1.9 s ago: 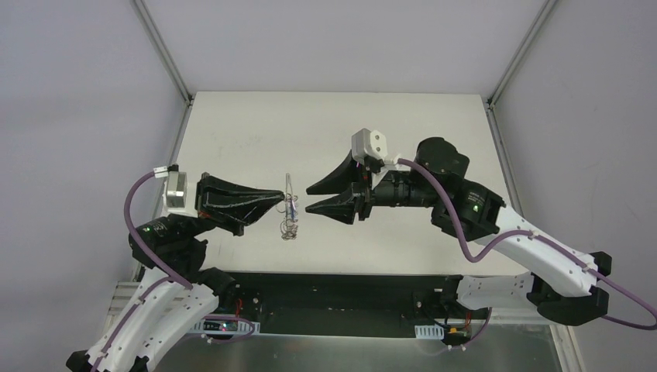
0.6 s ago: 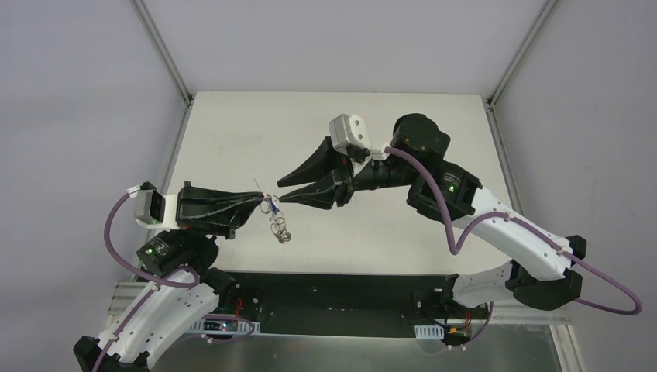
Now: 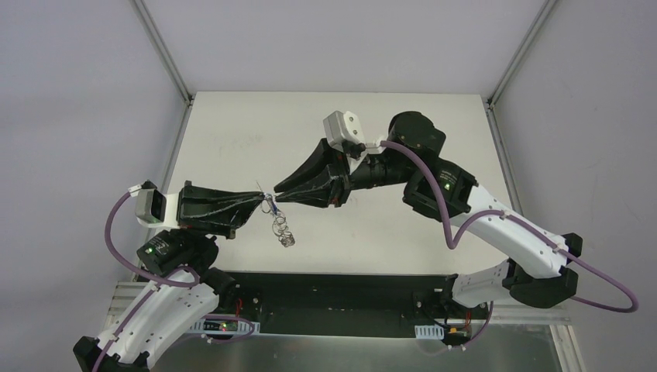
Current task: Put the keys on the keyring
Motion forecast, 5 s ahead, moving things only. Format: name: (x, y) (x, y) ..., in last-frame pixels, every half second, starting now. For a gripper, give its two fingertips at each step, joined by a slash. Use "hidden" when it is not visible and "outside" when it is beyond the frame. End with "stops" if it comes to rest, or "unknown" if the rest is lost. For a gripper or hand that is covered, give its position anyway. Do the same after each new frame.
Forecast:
blue-headed key: (274, 211) (273, 214) (273, 215) (273, 217) (271, 217) (270, 219) (269, 219) (269, 221) (269, 221) (272, 223) (279, 225)
robot's left gripper: (260, 191)/(260, 192) (259, 194)/(259, 195) (261, 198)/(261, 198) (258, 198)/(258, 199) (258, 199)/(258, 199) (258, 199)/(258, 199) (258, 199)/(258, 200) (257, 201)/(257, 201) (257, 201)/(257, 201) (260, 203)/(260, 204) (269, 199)/(269, 206)
robot's right gripper: (275, 197)/(274, 190) (272, 196)/(272, 196) (273, 201)/(273, 201) (277, 207)/(275, 197) (276, 210)/(274, 199) (270, 213)/(268, 203) (266, 213)/(264, 204) (265, 212)/(264, 209) (264, 211)/(264, 211) (268, 211)/(268, 211) (276, 213)/(276, 212)

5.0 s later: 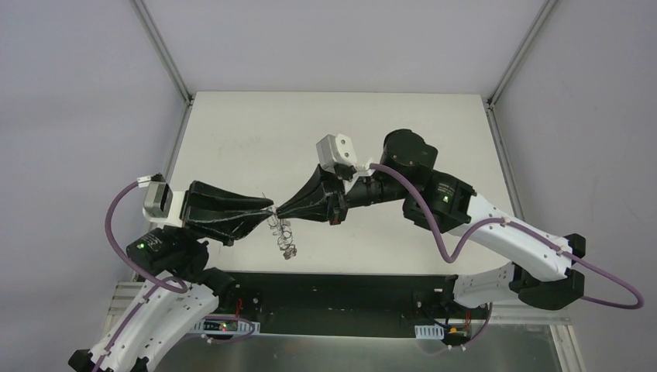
metal plate with keyrings: (279, 226) (292, 234) (311, 246) (310, 242) (307, 245) (306, 242) (308, 244) (303, 245) (301, 240) (295, 241) (280, 222)
blue-headed key: (279, 225) (295, 234) (326, 247) (327, 246) (321, 245) (320, 245) (319, 246) (308, 241) (304, 238) (301, 238) (284, 217)
robot's left gripper: (270, 198)/(269, 206) (274, 199)/(271, 212) (299, 213)/(298, 218) (307, 224)/(306, 226) (308, 224)/(308, 227) (309, 226)/(309, 227) (309, 226)/(309, 226) (304, 226)/(304, 227) (299, 221)/(299, 222) (292, 220)/(292, 221) (271, 197)/(271, 198)
robot's right gripper: (276, 213)/(276, 213) (291, 222)/(291, 221) (316, 235)/(316, 235) (317, 235)/(317, 235) (312, 234)/(312, 234) (310, 234)/(310, 234) (310, 234)/(310, 234) (310, 230)/(311, 224) (315, 238)/(315, 224) (306, 236)/(304, 215) (295, 222)/(296, 199)

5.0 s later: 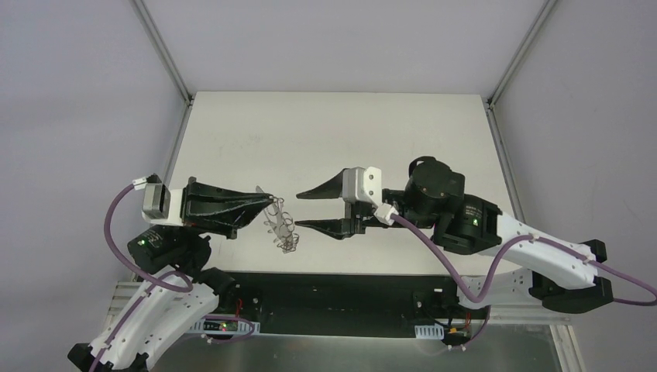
metal plate with keyrings: (278, 220) (273, 204) (277, 210) (277, 217) (277, 217) (278, 219) (278, 220) (279, 220) (280, 221) (279, 228) (280, 233)
blue-headed key: (282, 215) (275, 203) (278, 208) (277, 212) (277, 212) (279, 213) (281, 215) (282, 216) (283, 218) (285, 228) (280, 234)
robot's left gripper: (270, 194)/(270, 195) (264, 185)/(264, 186) (266, 191)/(266, 192) (266, 196)/(266, 197) (267, 196)/(267, 197) (269, 198)/(269, 199) (269, 199)/(269, 200) (273, 201)/(273, 201) (271, 198)/(271, 199) (272, 204)/(272, 205) (273, 209)/(273, 210)
robot's right gripper: (295, 220)/(296, 196) (295, 205)/(297, 184) (284, 200)/(286, 184) (274, 199)/(274, 189) (275, 198)/(275, 198) (281, 200)/(281, 200) (282, 203)/(282, 203) (281, 211)/(281, 211) (298, 220)/(299, 202) (313, 226)/(314, 204) (315, 245)/(315, 217)

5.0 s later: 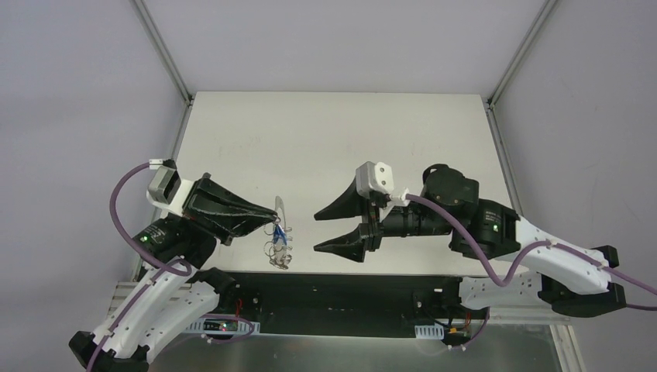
metal plate with keyrings: (280, 233) (290, 231) (295, 250) (290, 266) (287, 276) (286, 278) (287, 279) (293, 285) (297, 281) (308, 253) (332, 203)
blue-headed key: (279, 234) (294, 232) (298, 249) (289, 268) (287, 277) (288, 279) (289, 279) (291, 279) (293, 269) (304, 244) (334, 190)
robot's left gripper: (274, 209)/(273, 210) (289, 209)/(289, 210) (296, 227)/(296, 228) (291, 250)/(291, 251) (291, 255)/(291, 256) (291, 258)/(290, 259) (292, 258)/(291, 259) (294, 257)/(293, 258) (296, 251)/(294, 255) (304, 216)/(304, 225) (294, 196)/(302, 206)
robot's right gripper: (313, 245)/(313, 217) (309, 252)/(313, 219) (326, 258)/(326, 224) (325, 247)/(321, 213) (312, 249)/(300, 218) (312, 263)/(294, 237) (308, 264)/(297, 250) (305, 264)/(302, 261) (308, 270)/(308, 270) (317, 241)/(317, 241) (341, 192)/(341, 192)

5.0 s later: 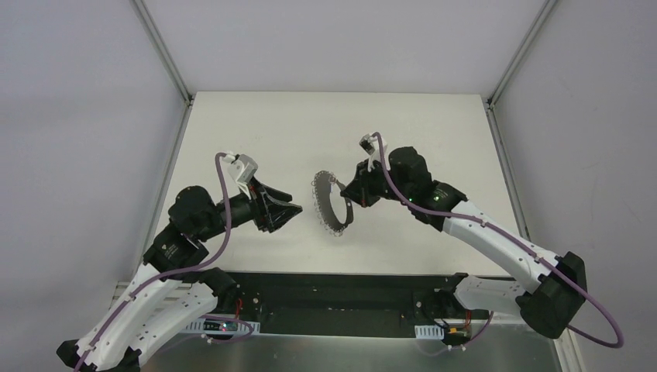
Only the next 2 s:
metal plate with keyrings: (333, 202) (343, 185) stops
blue-headed key: (335, 189) (350, 176) (351, 177) (357, 180) (357, 180)
robot's left gripper: (294, 196)/(302, 206) (280, 193)/(303, 205) (279, 193)/(303, 206) (271, 190)/(298, 200) (265, 188)/(293, 197)
robot's right gripper: (342, 191)/(342, 191) (355, 172)/(355, 172) (356, 173)/(363, 179) (364, 165)/(387, 178) (389, 167)/(421, 177)

